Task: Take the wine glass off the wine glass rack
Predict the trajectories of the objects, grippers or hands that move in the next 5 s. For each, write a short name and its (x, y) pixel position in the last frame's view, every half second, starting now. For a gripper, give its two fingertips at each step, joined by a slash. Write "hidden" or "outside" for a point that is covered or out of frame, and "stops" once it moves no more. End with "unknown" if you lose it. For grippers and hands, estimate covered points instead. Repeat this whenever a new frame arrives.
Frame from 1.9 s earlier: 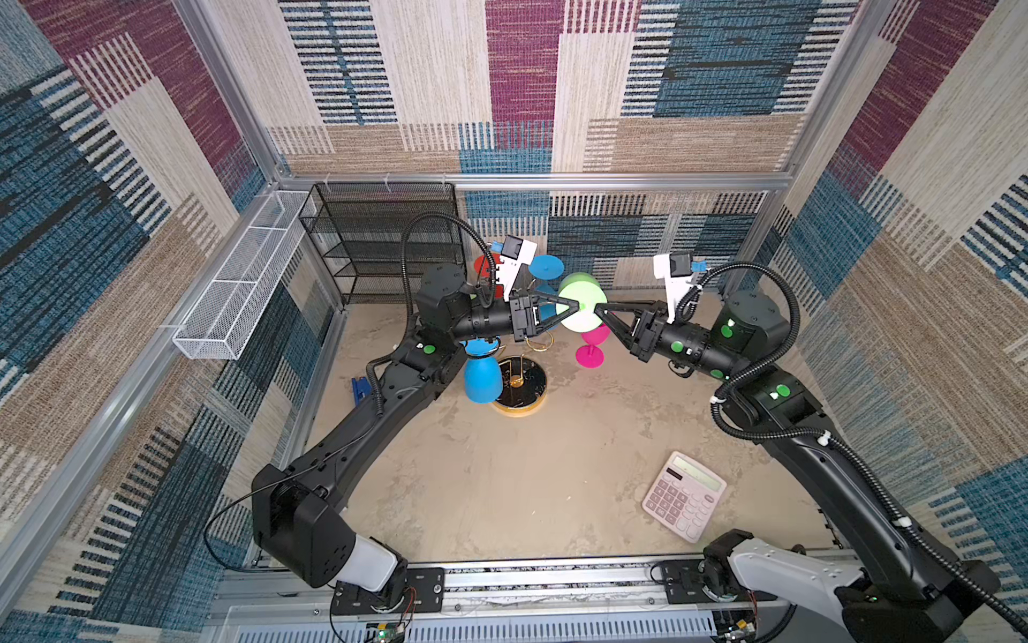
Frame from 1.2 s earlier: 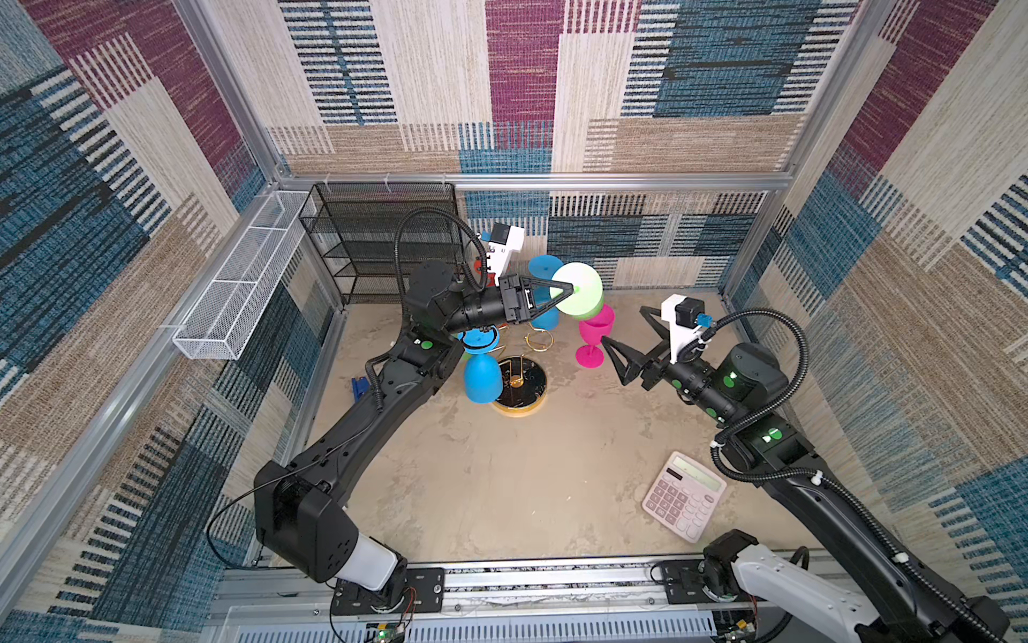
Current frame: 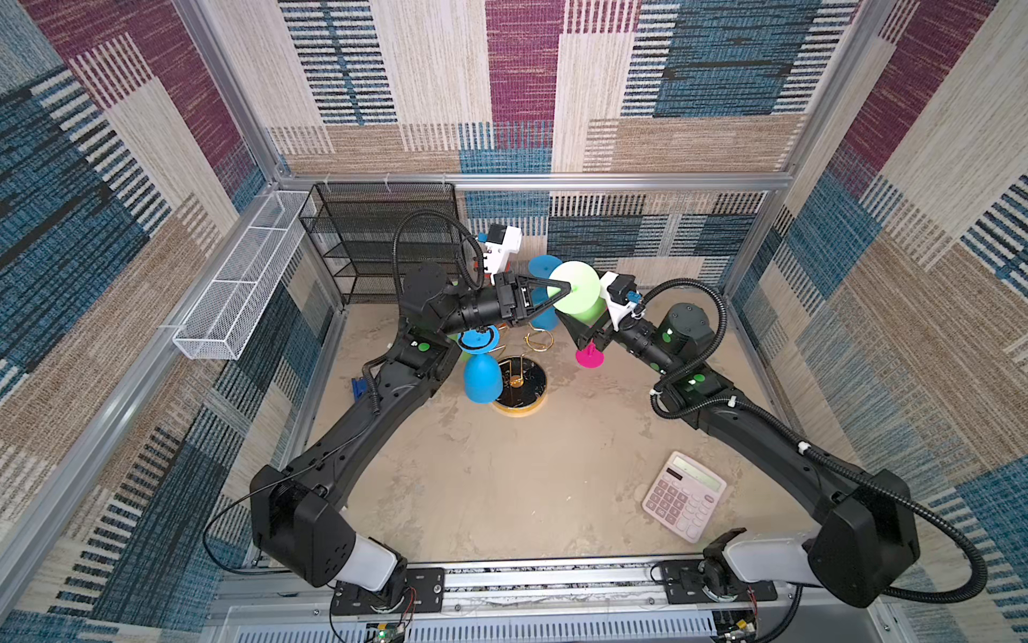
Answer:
green wine glass: (580, 296) (580, 296) (580, 294) (589, 294) (594, 303) (594, 312) (588, 321) (586, 325) (583, 323) (580, 316) (578, 314)
robot's left gripper: (570, 288)/(570, 288) (569, 287)/(569, 286) (566, 283)/(566, 281) (554, 276)/(554, 272) (529, 270)/(541, 277) (534, 273)/(549, 297) (549, 273)/(561, 300) (563, 284)/(570, 303) (566, 290)/(567, 293) (540, 279)/(542, 280) (525, 283)/(527, 284)
robot's right gripper: (557, 309)/(592, 272) (557, 309)/(588, 276) (560, 312)/(586, 284) (566, 316)/(593, 291) (576, 328)/(602, 307) (579, 344)/(604, 325) (573, 354)/(597, 335) (572, 357)/(594, 338) (571, 359)/(594, 341) (594, 337)/(625, 314) (622, 348)/(656, 338)

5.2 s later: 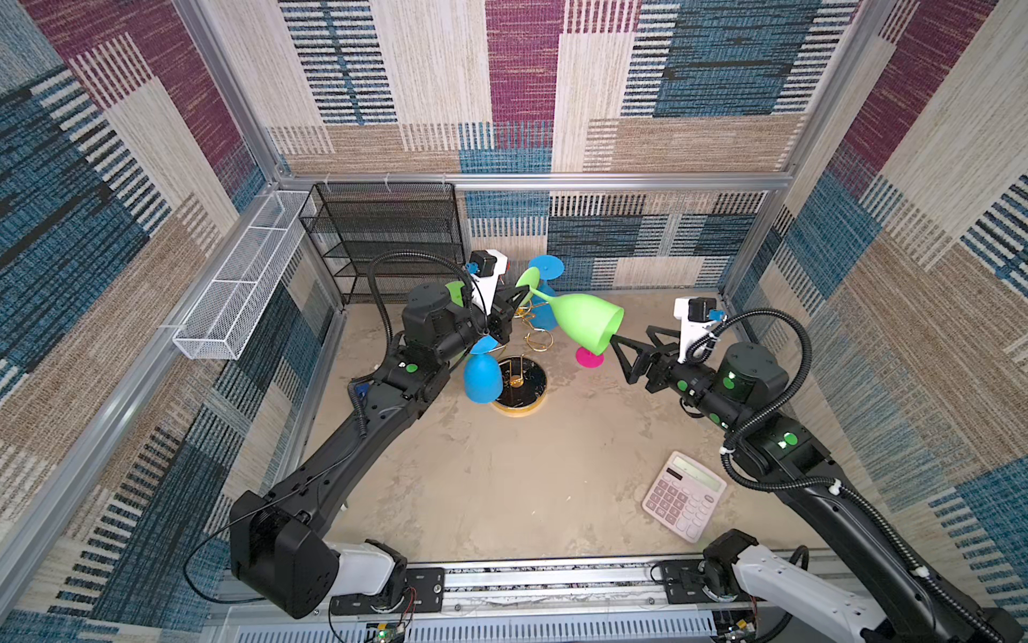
green wine glass: (578, 315) (578, 311) (577, 294) (583, 297) (588, 301) (589, 297) (591, 294) (617, 285) (657, 287) (670, 310) (660, 320)
robot's left gripper: (526, 287)/(528, 288) (525, 283)/(526, 284) (526, 289)/(527, 289) (534, 301)/(535, 301) (539, 307)/(540, 306) (541, 314)/(541, 313) (541, 313)/(542, 313) (532, 307)/(543, 305) (483, 290)/(509, 299) (422, 298)/(468, 314) (400, 313)/(452, 326)
robot's right gripper: (612, 338)/(646, 330) (611, 332)/(645, 323) (606, 365)/(637, 341) (590, 346)/(618, 312) (577, 323)/(608, 290) (573, 316)/(603, 285) (574, 304)/(596, 282) (600, 288)/(627, 271) (643, 284)/(679, 283) (656, 307)/(691, 310) (647, 314)/(679, 317)

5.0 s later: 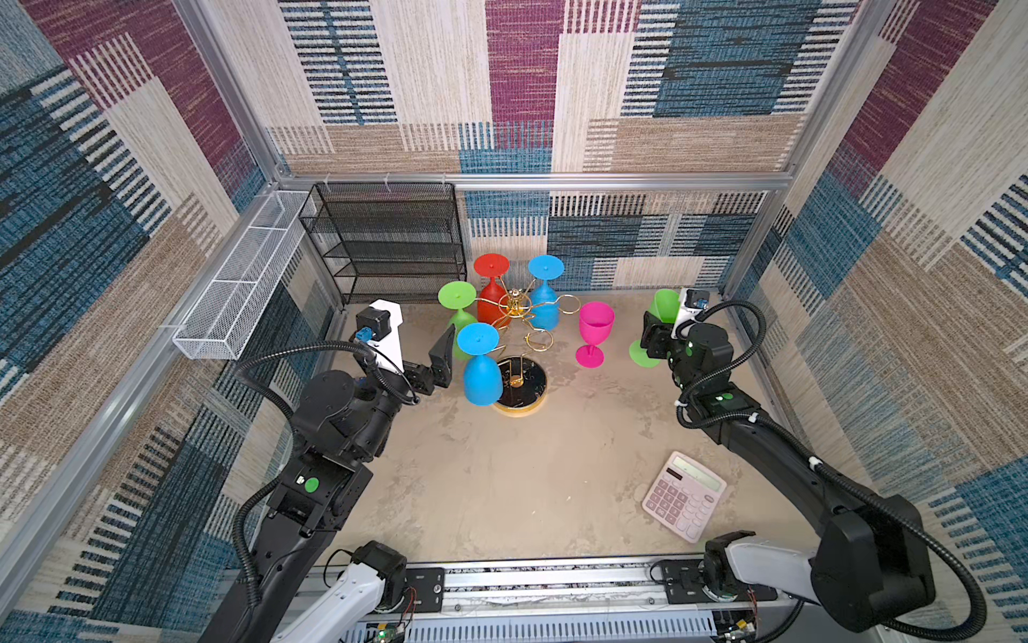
green wine glass: (660, 320) (644, 323) (635, 325) (633, 329) (633, 340) stops
robot's left gripper: (400, 313)/(452, 326) (389, 321)/(443, 330) (382, 327)/(437, 334) (378, 331)/(433, 337) (377, 334)/(430, 338) (374, 338)/(427, 340) (374, 340)/(427, 339) (380, 340)/(425, 335) (408, 358)/(435, 347) (446, 356)/(463, 344) (458, 346)/(468, 337)
robot's right gripper: (647, 314)/(679, 317) (631, 314)/(662, 315) (623, 316)/(654, 316) (621, 321)/(653, 321) (622, 328)/(656, 329) (622, 329)/(659, 330) (623, 326)/(662, 326) (630, 321)/(670, 320) (631, 329)/(671, 325) stops

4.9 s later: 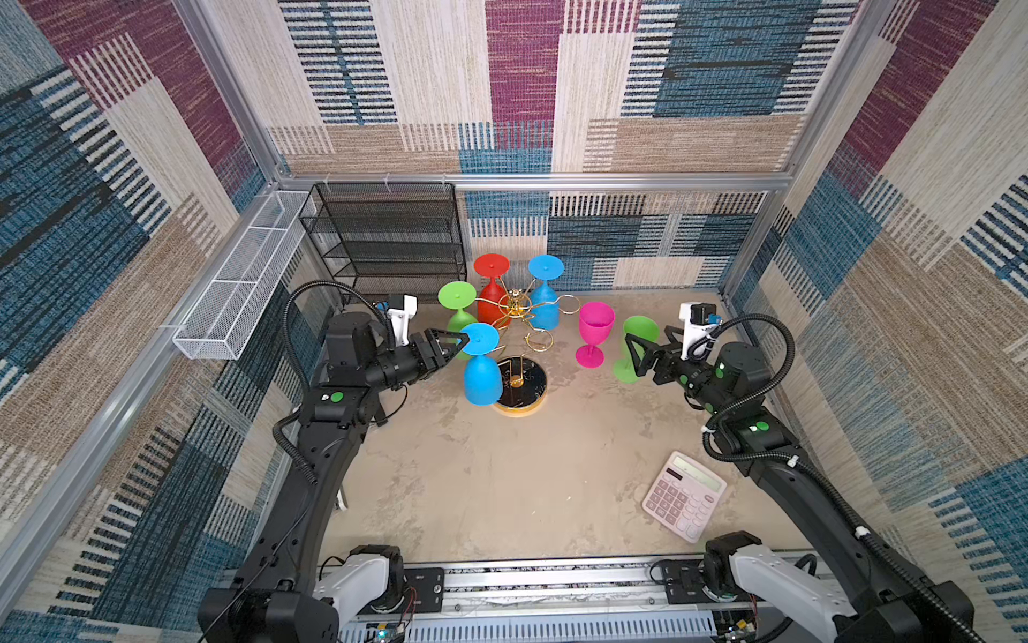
blue wine glass: (482, 370) (481, 369) (478, 363) (474, 355) (473, 350) (472, 343) stops
robot's left gripper: (455, 347)/(467, 338) (463, 345)/(470, 339) (465, 344)/(468, 341) (466, 341)/(466, 340) (465, 335)/(465, 335) (465, 327)/(466, 326) (469, 323)/(470, 322) (474, 319)/(474, 318) stops

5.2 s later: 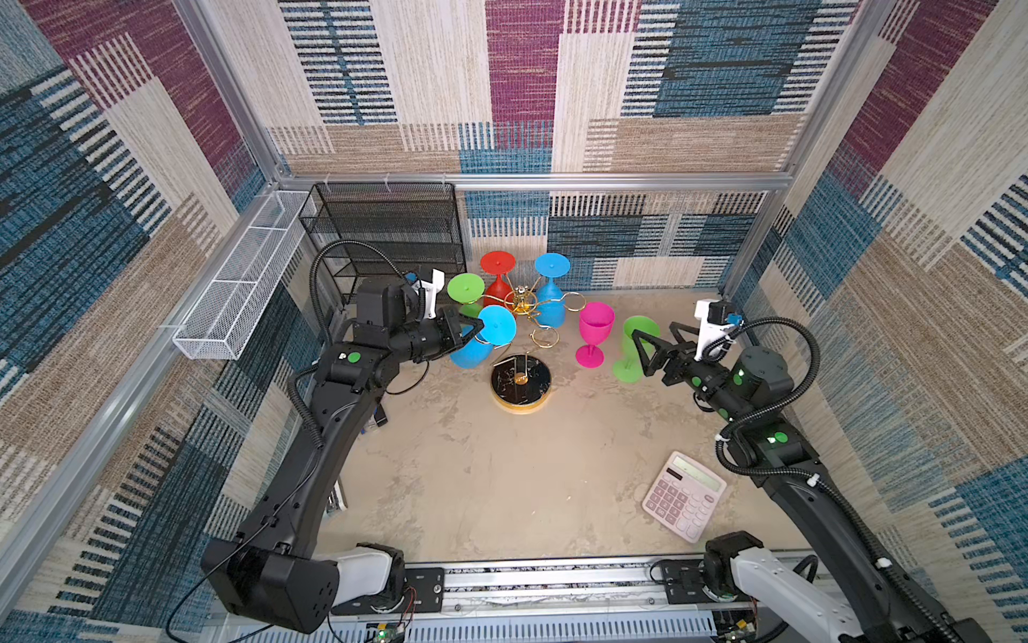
blue wine glass: (479, 339) (477, 335) (472, 330) (461, 328) (433, 340) (453, 368) (482, 386) (501, 389) (509, 385) (513, 381) (514, 377)
robot's left gripper: (482, 324)/(483, 324) (482, 319)/(483, 319) (480, 311)/(481, 311) (467, 312)/(468, 311) (430, 323)/(431, 323) (443, 355)/(444, 355) (463, 376)/(463, 375) (479, 377)/(479, 376) (483, 371)/(483, 371) (485, 368)/(485, 367) (485, 363)/(485, 363)
robot's right gripper: (635, 332)/(670, 325) (636, 332)/(672, 325) (637, 331)/(673, 324) (638, 332)/(674, 324) (638, 332)/(674, 325) (629, 338)/(663, 324) (599, 382)/(620, 345) (547, 408)/(564, 363) (518, 413)/(535, 367) (504, 406)/(523, 362) (505, 399)/(524, 361)

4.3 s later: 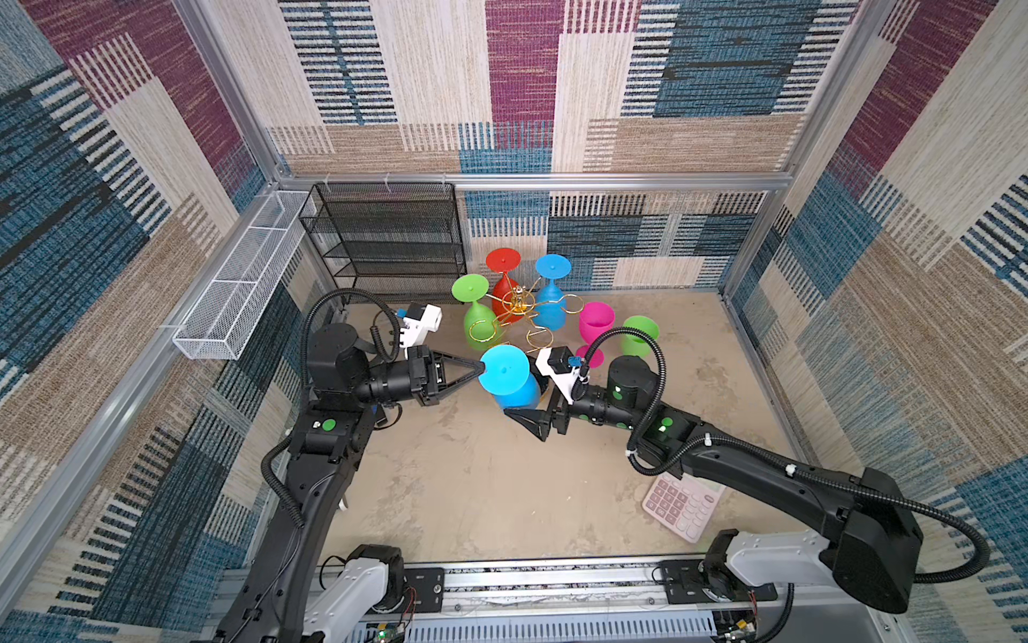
blue wine glass: (512, 383) (514, 378) (515, 374) (516, 370) (523, 359) (537, 346) (548, 336) (544, 341) (539, 347) (538, 342) (538, 327)
robot's left gripper: (484, 368)/(484, 368) (485, 365)/(485, 364) (486, 359)/(486, 358) (485, 355)/(485, 354) (487, 348)/(486, 344) (473, 323)/(477, 323) (471, 308)/(485, 325) (490, 305)/(502, 327) (505, 308)/(514, 327) (510, 309)/(511, 311) (488, 288)/(490, 290)
robot's right gripper: (505, 409)/(524, 365) (503, 402)/(524, 361) (508, 395)/(525, 362) (503, 394)/(522, 359) (513, 387)/(530, 357) (530, 366)/(553, 340) (541, 363)/(568, 341) (538, 367)/(564, 345) (532, 372)/(556, 351) (530, 372)/(554, 351) (549, 363)/(581, 328)

